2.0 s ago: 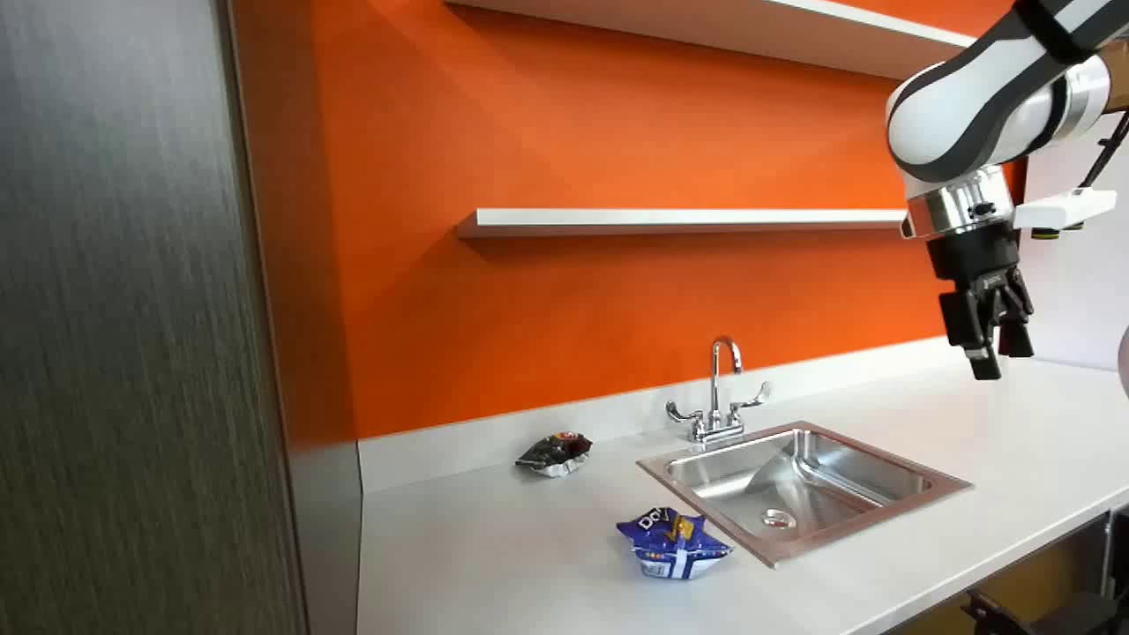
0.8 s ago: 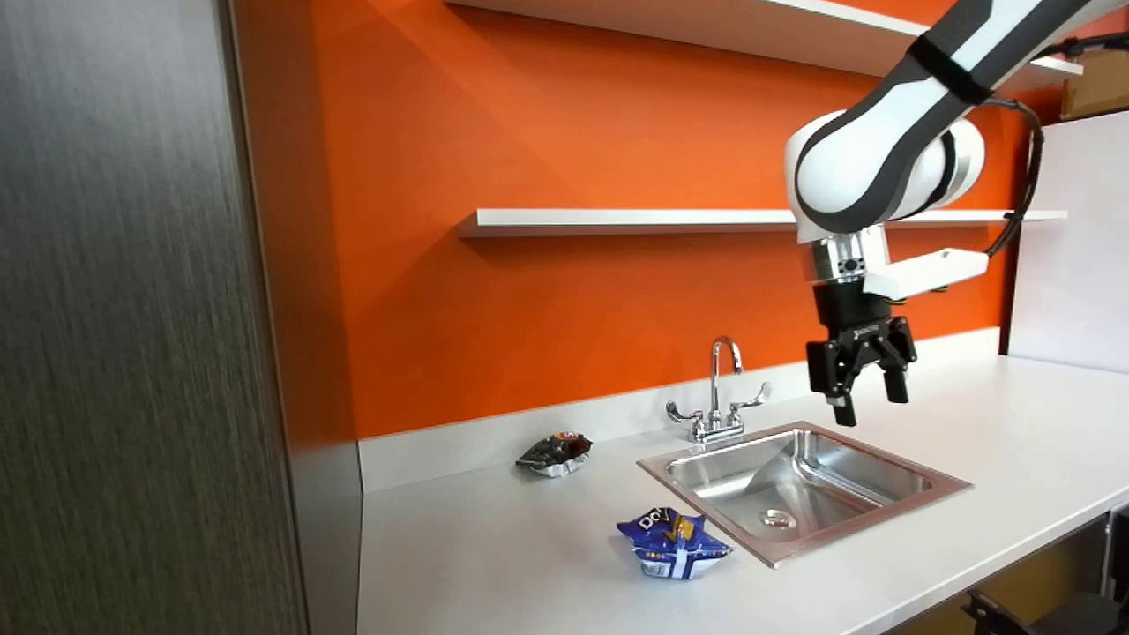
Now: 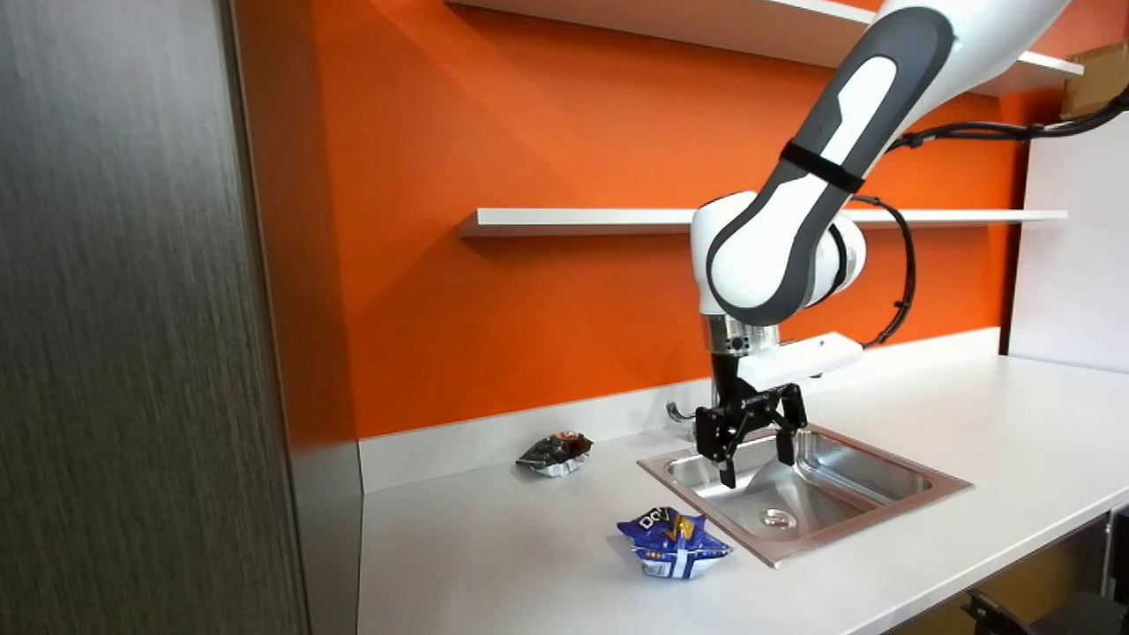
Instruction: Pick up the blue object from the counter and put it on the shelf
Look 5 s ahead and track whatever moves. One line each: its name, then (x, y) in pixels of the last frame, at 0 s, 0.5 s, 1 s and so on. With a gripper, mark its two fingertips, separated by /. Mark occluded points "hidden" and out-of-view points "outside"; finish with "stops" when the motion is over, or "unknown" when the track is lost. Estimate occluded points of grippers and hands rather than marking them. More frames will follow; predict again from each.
blue chip bag: (674, 543) (674, 543) (674, 543) (674, 543) (674, 543) (674, 543) (679, 541) (682, 537) (675, 515) (678, 463) (686, 402)
gripper: (783, 462)/(732, 484) (747, 473)/(696, 491) (717, 490)/(665, 507) (712, 505)/(659, 521) (709, 510)/(656, 525) (708, 511)/(656, 526) (695, 524)/(671, 531) (680, 523)/(679, 523) (675, 510)/(675, 510) (671, 456)/(671, 456) (698, 414)/(698, 414)

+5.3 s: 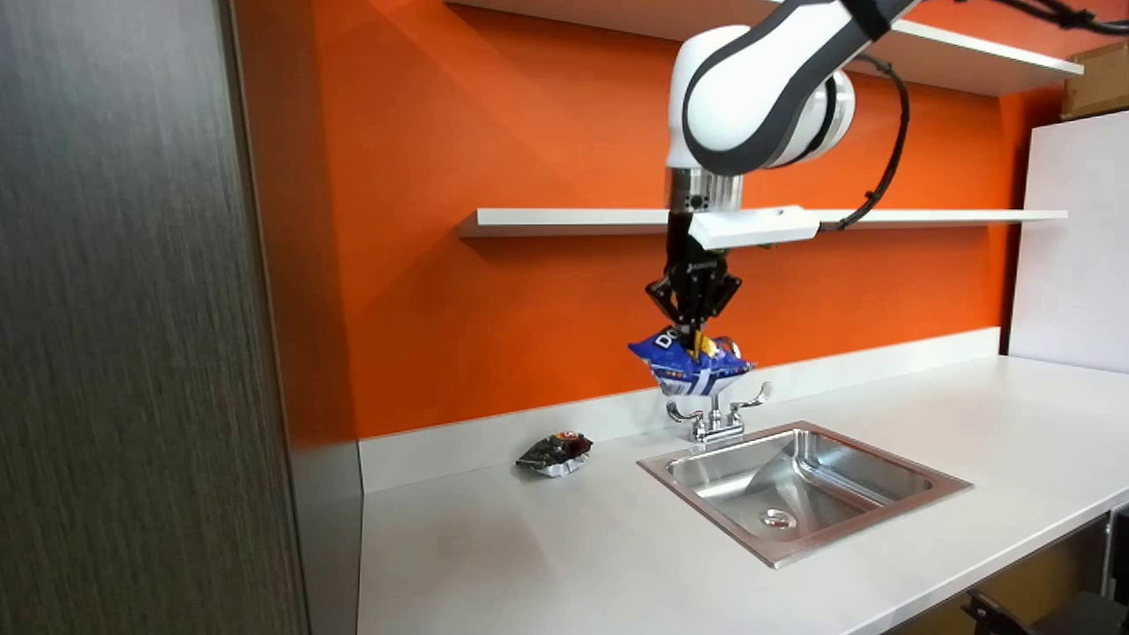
blue chip bag: (692, 362) (667, 248) (650, 186) (627, 168) (596, 166) (586, 165) (582, 182) (582, 193) stops
gripper: (689, 347)/(688, 347) (668, 227)/(667, 228) (656, 164)/(655, 164) (628, 149)/(627, 149) (598, 154)/(598, 154) (587, 154)/(587, 154) (584, 177)/(584, 177) (599, 173)/(576, 177) (628, 153)/(583, 162) (658, 157)/(609, 168) (696, 191)/(646, 199)

